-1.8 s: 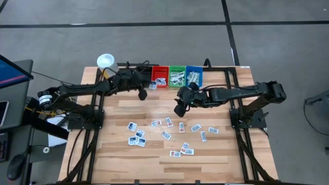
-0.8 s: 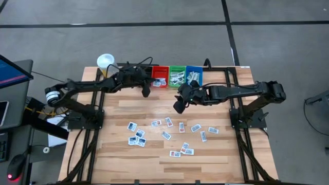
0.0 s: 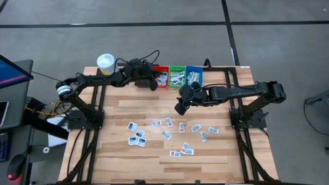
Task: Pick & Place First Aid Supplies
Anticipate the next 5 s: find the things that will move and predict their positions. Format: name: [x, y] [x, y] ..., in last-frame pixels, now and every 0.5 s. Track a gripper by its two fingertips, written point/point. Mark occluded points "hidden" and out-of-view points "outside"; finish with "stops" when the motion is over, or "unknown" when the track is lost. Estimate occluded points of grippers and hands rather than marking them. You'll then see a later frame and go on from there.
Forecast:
blue and white wipe packet: [132, 126] [132, 126] [132, 126] [132, 126] [132, 126] [132, 126] [133, 126] [133, 126] [134, 125] [133, 126] [137, 116]
robot's left gripper: [162, 73]/[162, 73] [158, 67]/[158, 67] [159, 69]/[159, 69] [159, 68]/[160, 70] [152, 76]/[153, 78] [139, 102]/[139, 105] [133, 120]/[133, 122] [131, 122]/[131, 124] [131, 123]/[131, 123] [132, 123]/[132, 123] [135, 112]/[135, 113]

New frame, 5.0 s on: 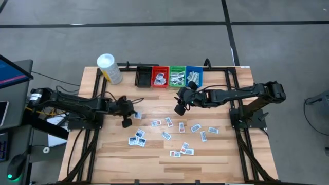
blue and white wipe packet: [137, 116] [144, 100] [151, 86] [157, 78] [159, 75] [159, 78] stops
robot's left gripper: [135, 112]/[135, 113] [142, 100]/[142, 100] [149, 84]/[149, 84] [159, 74]/[159, 74] [157, 72]/[157, 72] [157, 71]/[158, 72] [153, 68]/[155, 70] [141, 88]/[142, 90] [134, 110]/[134, 112] [132, 118]/[132, 120] [133, 118]/[132, 121]

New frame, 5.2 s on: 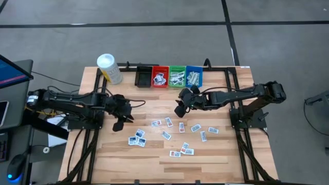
robot's left gripper: [133, 120]/[133, 122] [130, 125]/[129, 127] [126, 132]/[125, 135] [127, 133]/[127, 136] [134, 139]/[133, 141] [133, 139]/[133, 142] [133, 140]/[133, 141] [133, 140]/[133, 140] [131, 136]/[131, 138] stops
robot's right gripper: [176, 100]/[178, 97] [176, 100]/[178, 97] [175, 100]/[177, 97] [174, 108]/[176, 105] [175, 122]/[176, 118] stops

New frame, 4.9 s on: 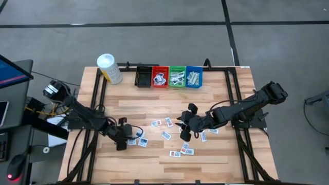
blue and white wipe packet: [132, 141] [135, 140] [134, 139] [134, 139] [135, 139] [135, 139] [136, 136] [140, 126] [145, 112] [153, 93] [161, 75]
robot's left gripper: [132, 134]/[131, 137] [133, 136]/[133, 137] [135, 135]/[135, 135] [136, 136]/[136, 137] [137, 134]/[136, 139] [136, 137]/[136, 137] [138, 135]/[138, 136] [141, 128]/[141, 128] [147, 108]/[148, 108] [148, 86]/[148, 86] [160, 73]/[161, 73]
robot's right gripper: [176, 123]/[177, 119] [176, 123]/[177, 119] [176, 123]/[177, 118] [176, 122]/[177, 118] [176, 122]/[177, 118] [176, 122]/[177, 118] [176, 122]/[177, 118] [176, 122]/[177, 118] [175, 117]/[176, 113] [175, 101]/[177, 98] [176, 97]/[178, 94]

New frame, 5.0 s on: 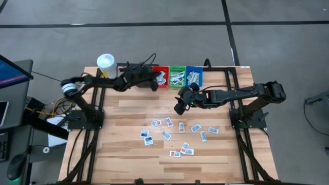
robot's left gripper: [160, 73]/[161, 73] [161, 70]/[161, 70] [161, 69]/[161, 70] [161, 71]/[162, 73] [160, 74]/[161, 76] [152, 95]/[153, 98] [147, 117]/[147, 120] [141, 133]/[141, 135] [137, 138]/[137, 141] [134, 144]/[133, 147] [133, 145]/[132, 147]
robot's right gripper: [176, 97]/[178, 94] [179, 98]/[181, 95] [179, 97]/[181, 94] [178, 99]/[181, 97] [177, 105]/[180, 102] [177, 116]/[179, 112] [179, 127]/[181, 123] [179, 127]/[180, 123] [179, 129]/[181, 125] [180, 132]/[181, 128] [180, 133]/[182, 128]

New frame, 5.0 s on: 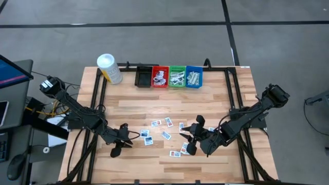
blue and white wipe packet: [144, 134] [144, 134] [144, 134] [144, 134] [144, 134] [144, 134] [146, 133] [147, 133] [148, 131] [152, 119] [154, 102]
robot's left gripper: [133, 145]/[132, 147] [132, 146]/[131, 149] [128, 149]/[127, 152] [128, 146]/[126, 152] [136, 138]/[135, 144] [143, 125]/[143, 130] [144, 129]/[143, 135] [144, 131]/[144, 134] [146, 133]/[146, 134] [150, 118]/[150, 119] [152, 96]/[152, 96]
robot's right gripper: [180, 133]/[182, 128] [180, 132]/[182, 128] [180, 132]/[182, 128] [180, 132]/[181, 127] [180, 131]/[181, 127] [179, 128]/[181, 124] [180, 128]/[182, 123] [180, 128]/[182, 123] [180, 128]/[182, 123] [181, 124]/[182, 120] [179, 110]/[181, 107]

